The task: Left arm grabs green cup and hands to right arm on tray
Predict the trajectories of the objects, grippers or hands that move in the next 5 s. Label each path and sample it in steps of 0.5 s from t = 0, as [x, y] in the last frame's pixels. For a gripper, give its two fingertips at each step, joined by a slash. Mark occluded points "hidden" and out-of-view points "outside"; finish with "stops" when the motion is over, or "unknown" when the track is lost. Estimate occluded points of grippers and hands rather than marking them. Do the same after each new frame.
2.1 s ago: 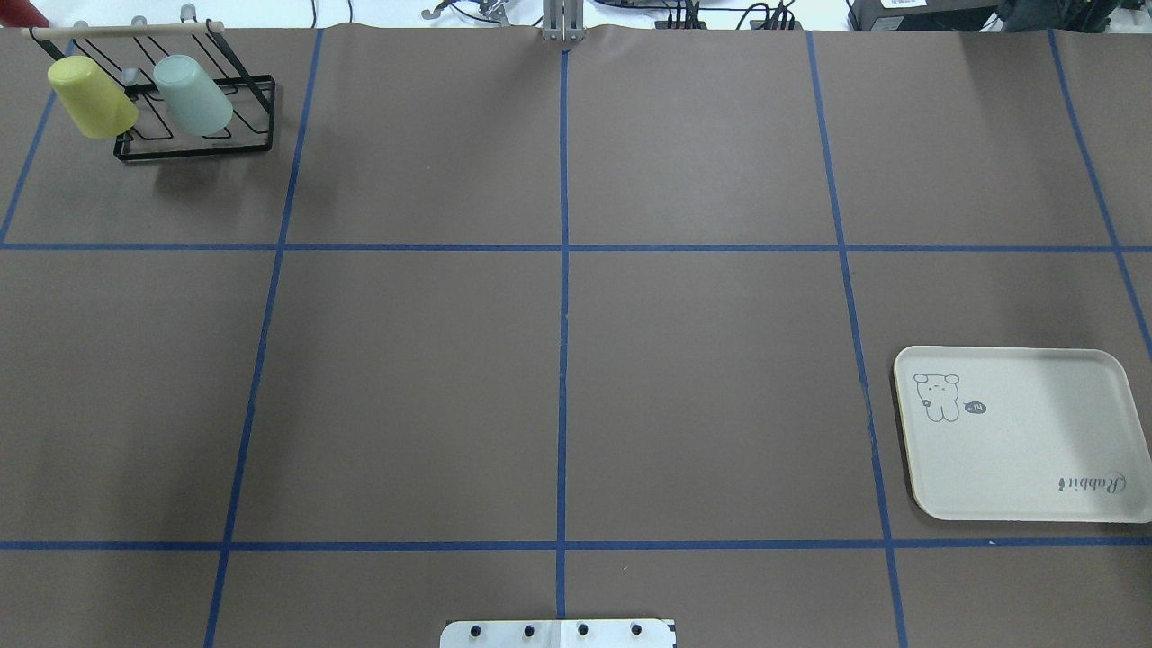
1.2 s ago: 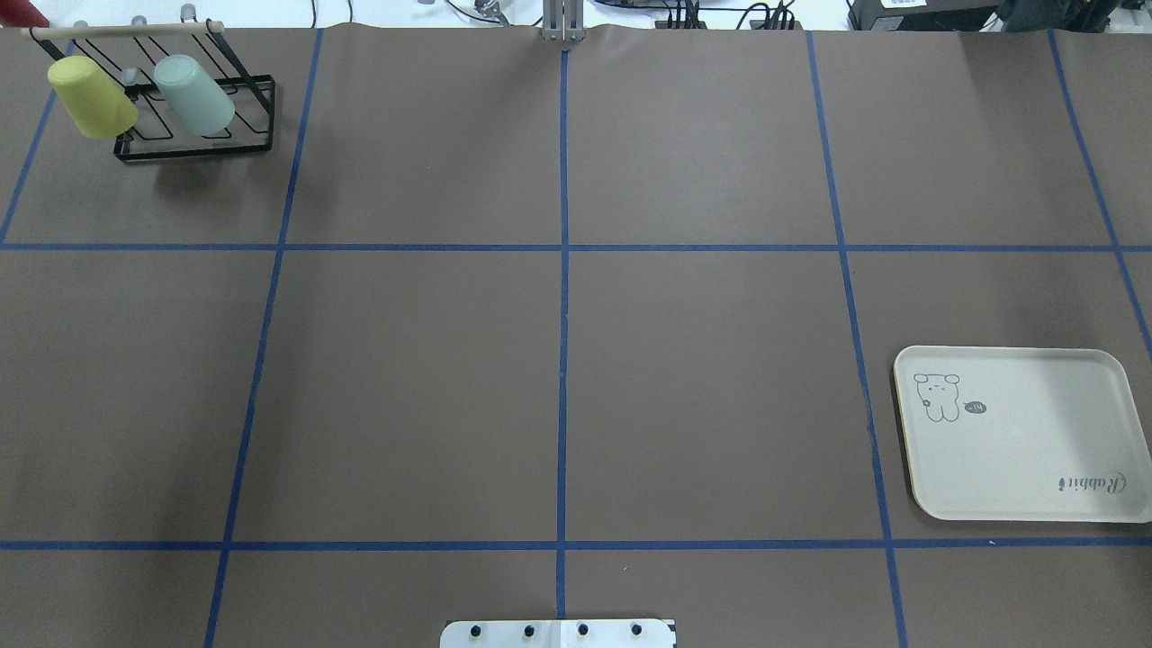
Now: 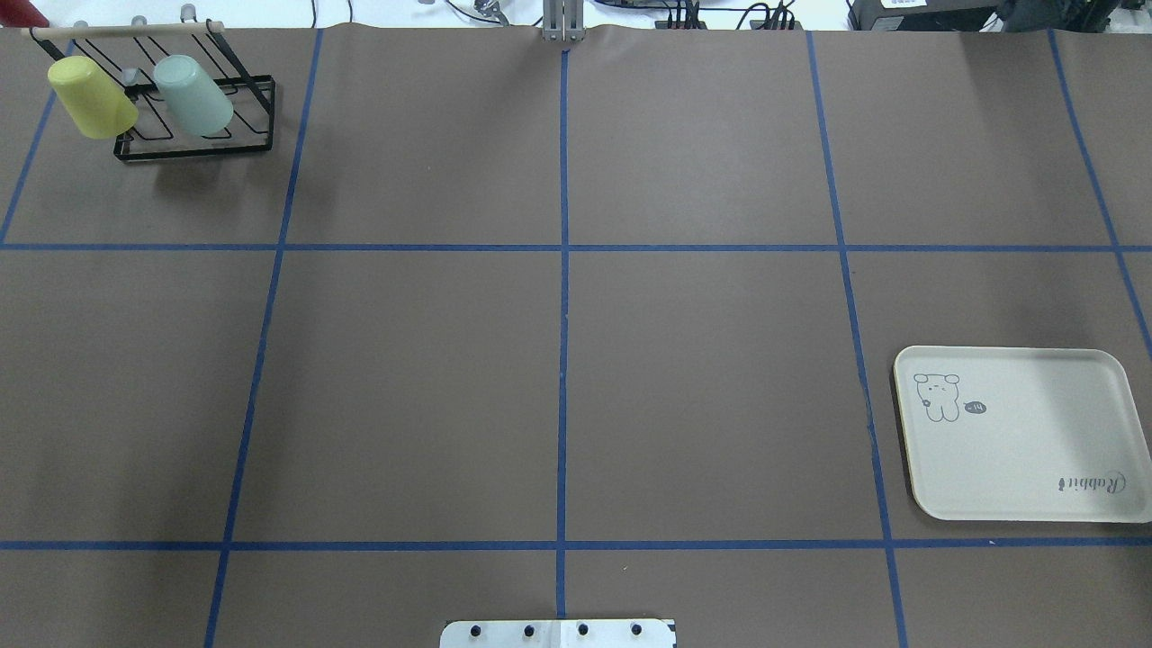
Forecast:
pale green cup: [193, 95] [193, 95] [193, 95] [193, 95] [193, 95] [193, 95] [193, 95] [193, 95] [192, 95] [185, 84] [178, 73]
robot's left gripper: outside outside outside/[66, 165] [83, 114]/[156, 116] [128, 112]/[199, 118] [147, 104]/[216, 111] [146, 100]/[214, 106] [150, 90]/[218, 95] [154, 86]/[221, 92] stops

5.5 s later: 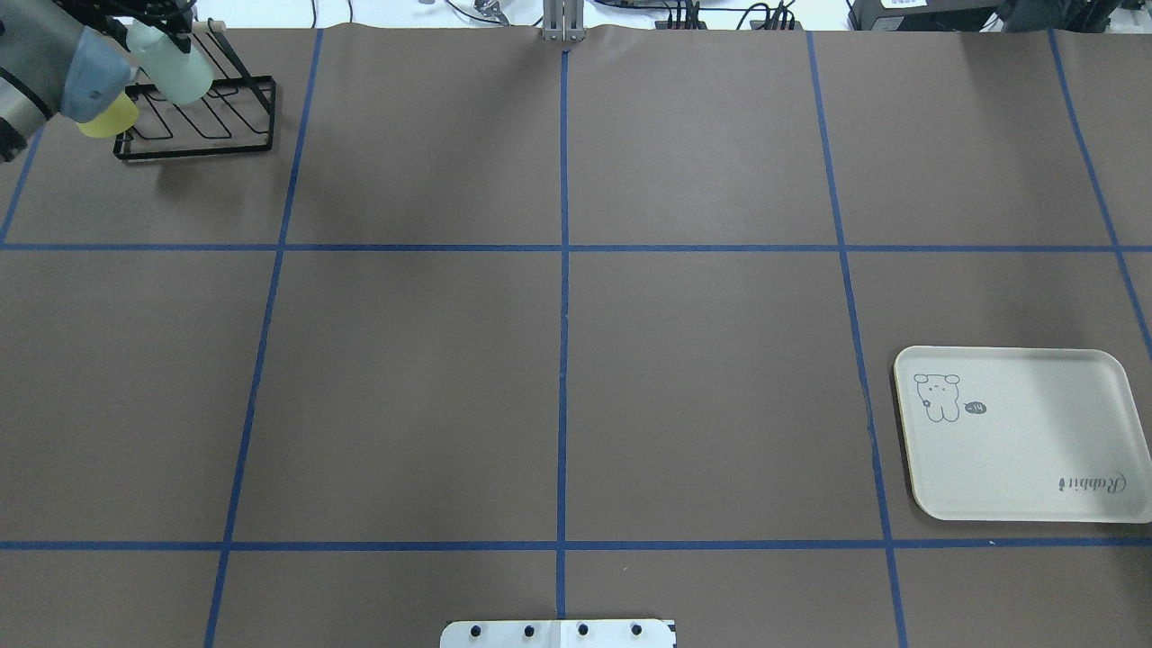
pale green cup: [171, 63] [174, 42] [187, 29] [308, 95] [462, 146] [478, 137] [477, 122] [470, 106] [453, 89] [439, 80] [445, 91]
robot's left gripper: [133, 43]/[182, 44] [102, 5]/[158, 2] [141, 16]/outside [318, 124]/[371, 88] [435, 165]/[477, 112] [457, 164]/[494, 105] [468, 155]/[494, 86] [430, 142]/[432, 63] [429, 134]/[426, 44] [419, 138]/[416, 40] [423, 149]/[423, 52]
robot's right gripper: outside outside outside [1097, 243]/outside [978, 208]/[1026, 235] [878, 202]/[919, 238] [791, 190]/[833, 236] [724, 146]/[765, 208] [641, 132]/[663, 212] [582, 132]/[603, 208] [570, 138]/[583, 208]

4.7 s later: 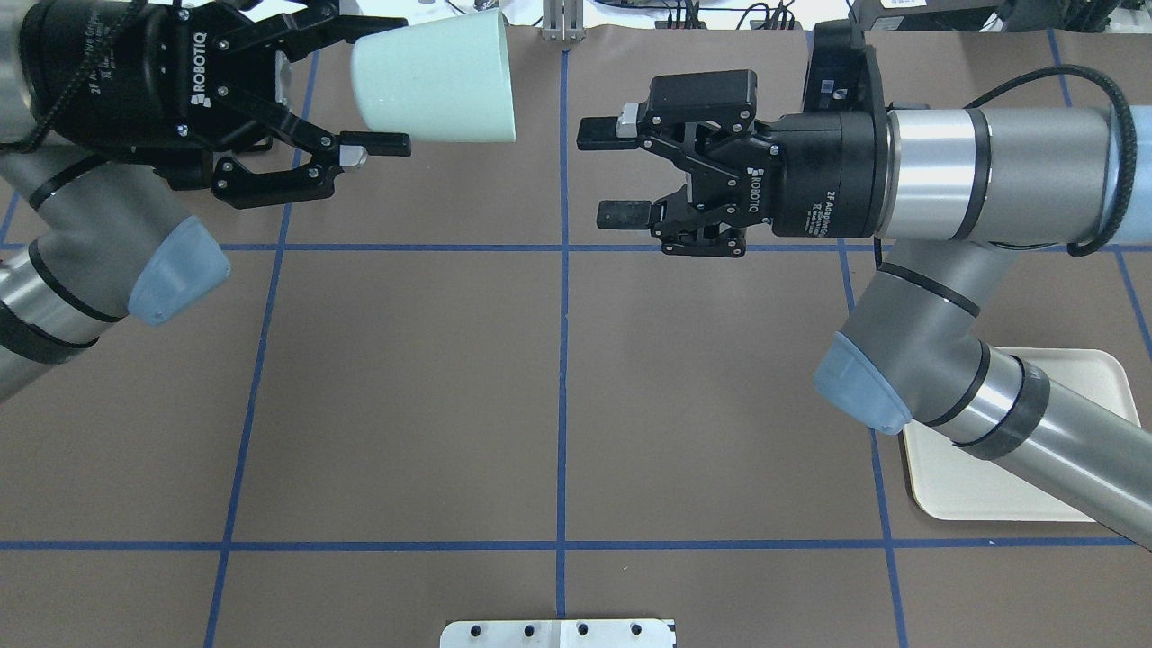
pale green cup: [436, 79] [451, 97] [465, 100] [489, 116] [505, 129] [532, 123] [573, 113] [678, 114] [809, 120] [905, 154] [1003, 264]
robot's left gripper: [416, 139]/[414, 40] [431, 158]/[431, 62] [449, 159]/[448, 63] [471, 175]/[470, 79] [487, 190]/[486, 95] [475, 213]/[474, 77] [444, 226]/[446, 92] [369, 204]/[372, 75] [312, 173]/[335, 63] [197, 141]/[221, 47] [152, 136]/[182, 53]
robot's right gripper: [579, 138]/[596, 210] [562, 134]/[576, 205] [541, 133]/[555, 202] [531, 142]/[543, 197] [529, 168]/[531, 174] [530, 170]/[531, 174] [570, 162]/[570, 167] [697, 131]/[697, 135] [828, 139]/[830, 142] [945, 183]/[946, 186] [1033, 291]/[1035, 293]

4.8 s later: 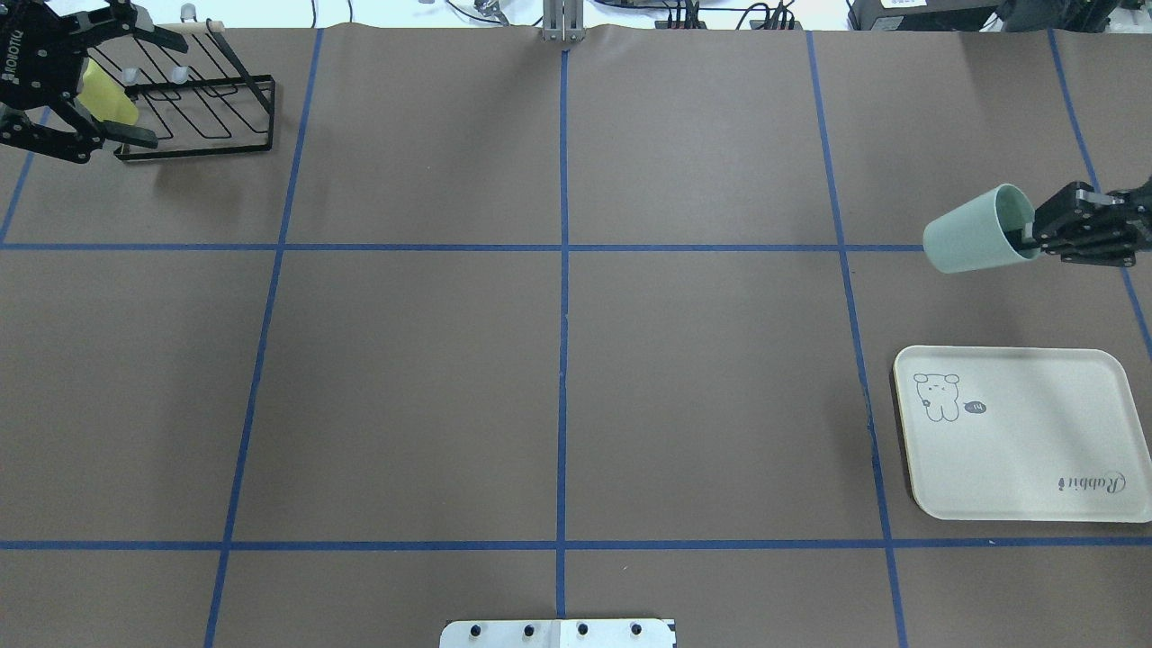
pale green cup: [981, 230] [1030, 310] [1057, 390] [1055, 401] stops
robot's left gripper: [159, 137]/[187, 51] [147, 135]/[179, 53] [144, 132]/[176, 50] [144, 132]/[176, 49] [144, 132]/[176, 49] [143, 130]/[175, 48] [86, 137]/[123, 70] outside outside outside outside
robot's right gripper: [1000, 246]/[1001, 248] [1059, 338]/[1061, 339] [1074, 393]/[1076, 394] [1079, 403]/[1082, 403] [1077, 405]/[1088, 406] [1080, 388]/[1137, 393] [1136, 346]/outside outside outside outside outside

